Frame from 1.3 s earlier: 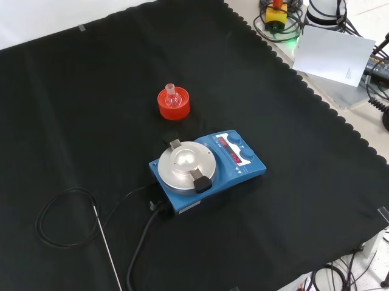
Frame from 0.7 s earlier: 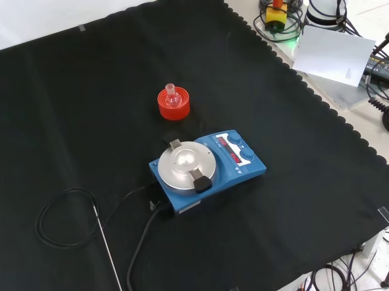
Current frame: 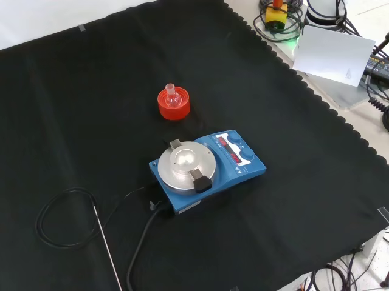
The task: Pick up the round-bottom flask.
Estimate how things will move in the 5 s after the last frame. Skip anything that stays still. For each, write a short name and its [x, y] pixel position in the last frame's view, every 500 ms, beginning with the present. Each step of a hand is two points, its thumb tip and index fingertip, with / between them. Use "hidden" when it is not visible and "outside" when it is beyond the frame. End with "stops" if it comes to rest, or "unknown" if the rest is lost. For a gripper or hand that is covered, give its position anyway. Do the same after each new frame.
white five-fingered robot hand: outside outside outside [165, 52]/[135, 50] [169, 67]/[136, 64] [178, 76]/[146, 75] [183, 80]/[150, 79] [182, 84]/[153, 84] [181, 87]/[155, 88] [180, 89]/[156, 89] [179, 91]/[157, 91]

